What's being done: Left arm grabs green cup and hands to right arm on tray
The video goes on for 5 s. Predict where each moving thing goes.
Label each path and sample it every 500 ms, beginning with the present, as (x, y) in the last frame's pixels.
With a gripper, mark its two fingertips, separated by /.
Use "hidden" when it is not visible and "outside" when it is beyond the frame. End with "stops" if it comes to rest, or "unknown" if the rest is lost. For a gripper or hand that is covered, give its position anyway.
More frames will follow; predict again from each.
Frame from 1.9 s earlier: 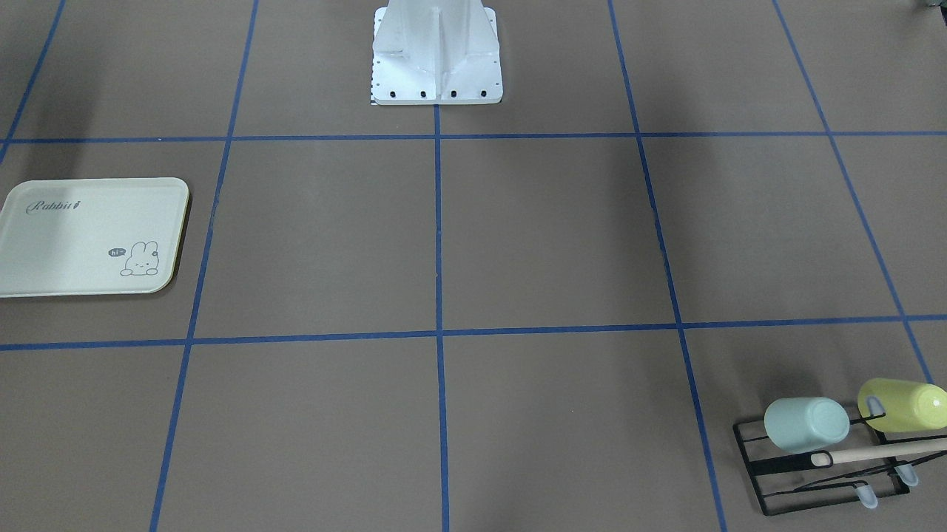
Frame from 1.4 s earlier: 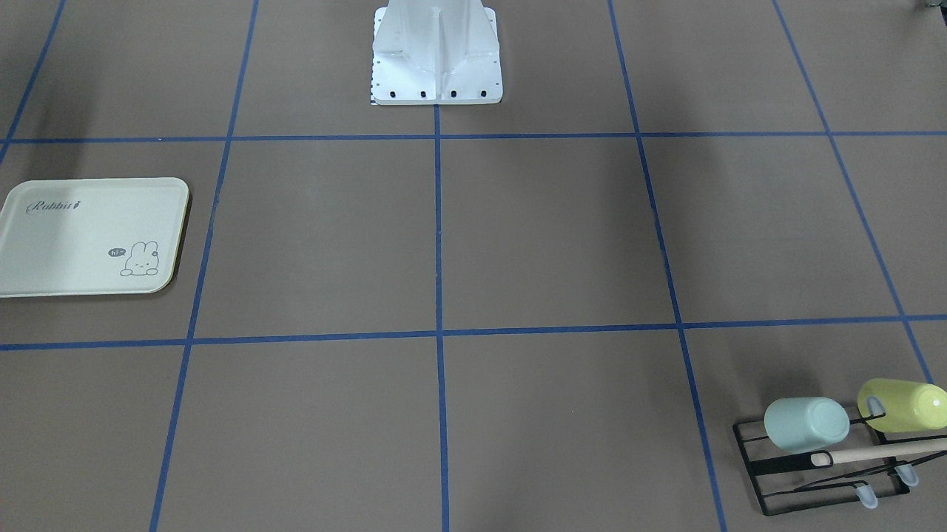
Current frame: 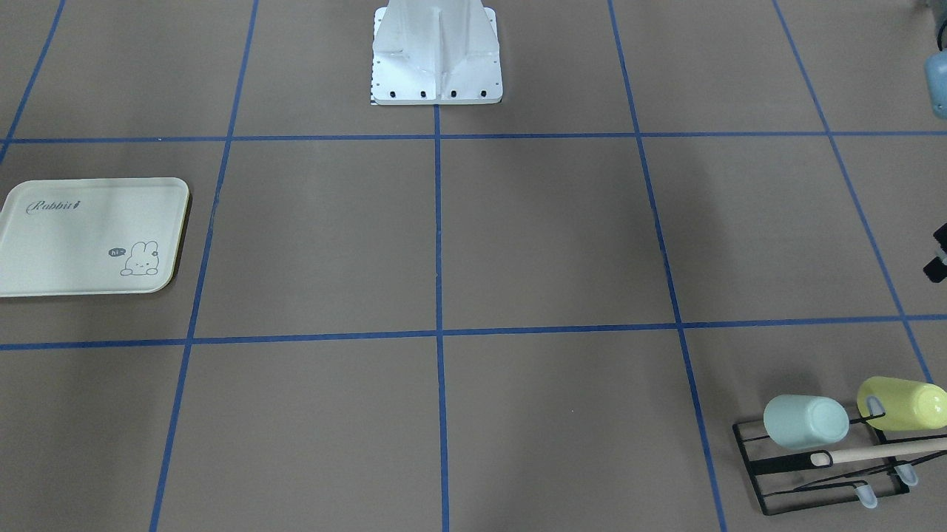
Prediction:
pale green cup: (806, 423) (806, 423) (806, 423) (806, 423) (806, 423) (806, 423) (806, 423) (807, 422) (813, 419) (862, 402) (899, 377)
robot's left gripper: outside/(936, 278) (935, 346)/(858, 342) (897, 404)/(825, 402) (870, 425)/(801, 420) (850, 422)/(782, 416) (852, 422)/(785, 414) (852, 423)/(787, 415) (846, 423)/(791, 416) (845, 419)/(798, 413) (893, 404)/(844, 396) outside/(923, 365)
robot's right gripper: outside (54, 253)/outside (68, 252)/outside stops

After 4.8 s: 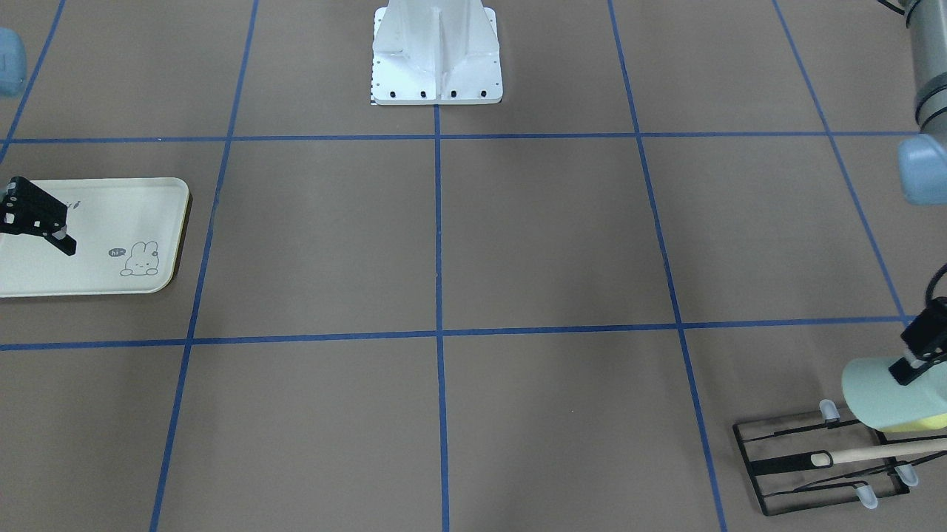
pale green cup: (892, 392) (911, 353) (842, 317) (770, 281) (698, 245) (613, 167) (527, 82) (498, 42) (484, 15) (485, 21) (485, 26)
robot's left gripper: outside/(903, 377) outside/(927, 340) outside/(923, 320) (885, 298)/(867, 284) (741, 255)/(725, 238) (605, 170)/(589, 148) (543, 99)/(532, 74) (517, 50)/(508, 23) (511, 34)/(502, 5) (511, 41)/(502, 14) (512, 46)/(503, 20)
robot's right gripper: (71, 251)/outside (96, 251)/(25, 273) (187, 247)/(127, 263) (301, 210)/(263, 225) (343, 166)/(316, 189) (390, 95)/(365, 132) outside/(407, 58) outside/(419, 21) outside/(423, 14) outside/(427, 19) outside/(428, 25)

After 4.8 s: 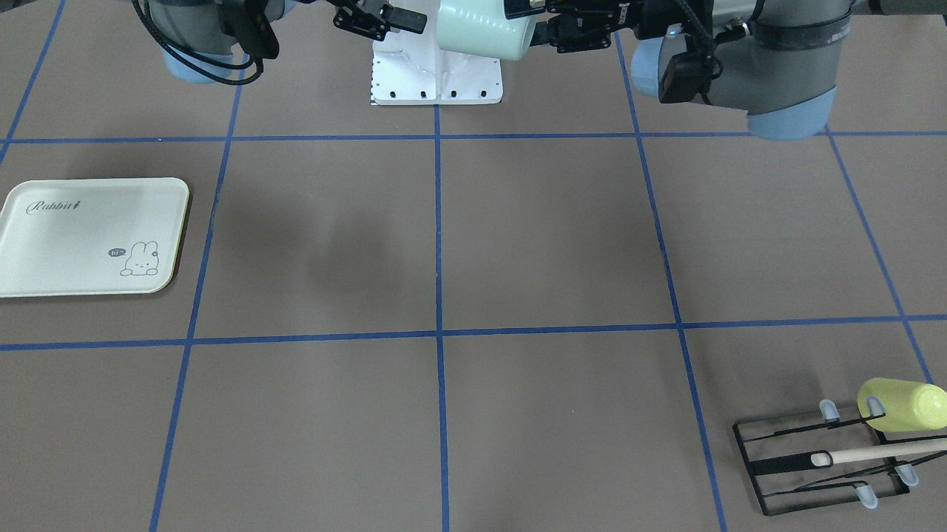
pale green cup: (485, 25) (483, 27) (481, 29) (479, 31) (475, 29) (471, 27) (467, 25) (463, 24) (463, 26) (461, 28) (454, 31)
robot's left gripper: (512, 44)/(503, 18) (512, 50)/(503, 25) (513, 55)/(503, 31) (505, 51)/(495, 27) (503, 50)/(493, 26) (499, 46)/(488, 22) (495, 44)/(484, 20) stops
robot's right gripper: outside/(428, 24) outside/(428, 20) outside/(428, 18) outside/(442, 21) outside/(445, 20) outside/(445, 22) outside/(451, 25) outside/(456, 27) outside/(460, 27) outside/(464, 19) outside/(464, 13)

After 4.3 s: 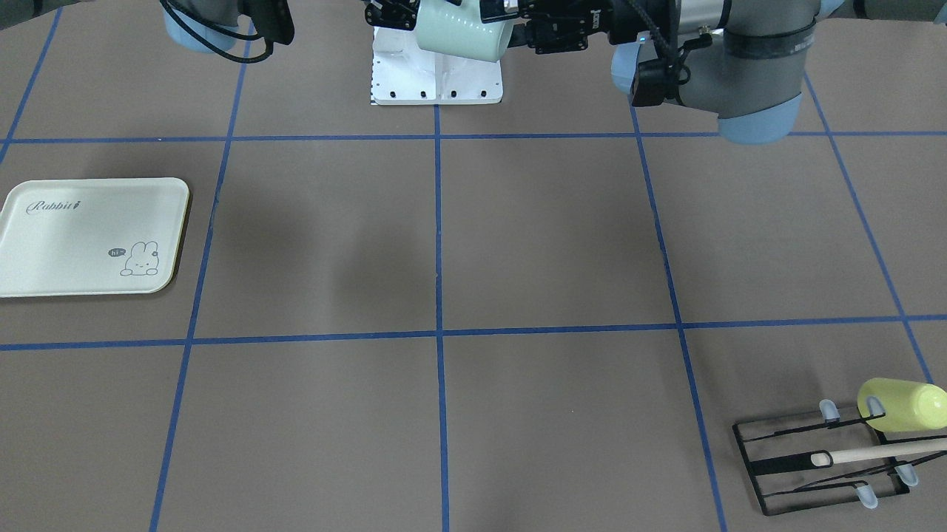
pale green cup: (463, 27) (457, 29) (451, 32) (445, 35) (392, 86) (311, 142) (214, 184) (124, 200) (49, 191) (49, 205) (49, 220)
robot's left gripper: (492, 45)/(481, 21) (491, 45)/(480, 21) (488, 40)/(475, 13) (498, 54)/(473, 9) (500, 56)/(474, 11) (528, 89)/(500, 48) (584, 158)/(548, 122) (692, 233)/(648, 207) (847, 266)/(789, 244) outside/(898, 224) outside
robot's right gripper: outside/(463, 22) outside/(464, 14) (466, 6)/(465, 12) (453, 13)/(452, 16) (413, 57)/(412, 60) (324, 143)/(323, 144) (239, 198)/(237, 198) (140, 198)/(137, 198) (80, 187)/(77, 187) (59, 200)/(55, 200) (72, 225)/(68, 225)

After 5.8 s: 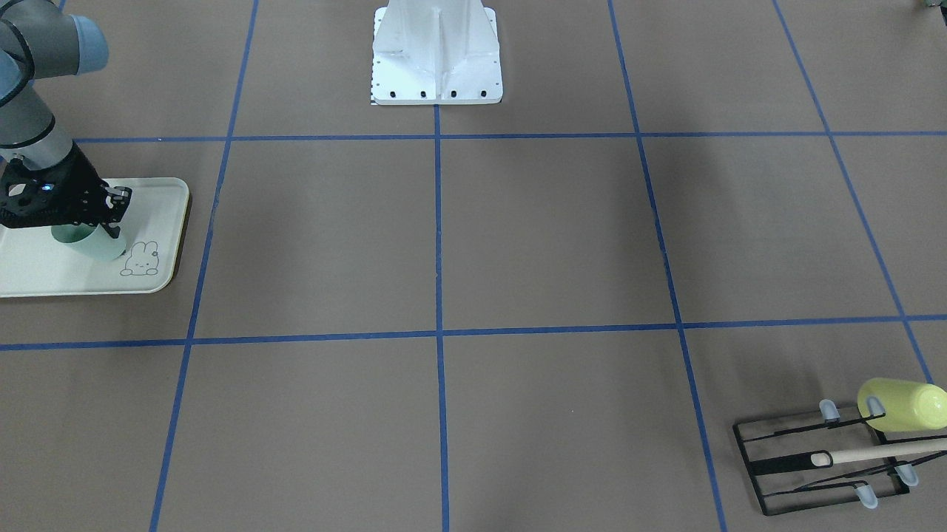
robot's right gripper: (113, 236)/(110, 237) (122, 225)/(86, 228) (69, 198)/outside outside outside outside stops

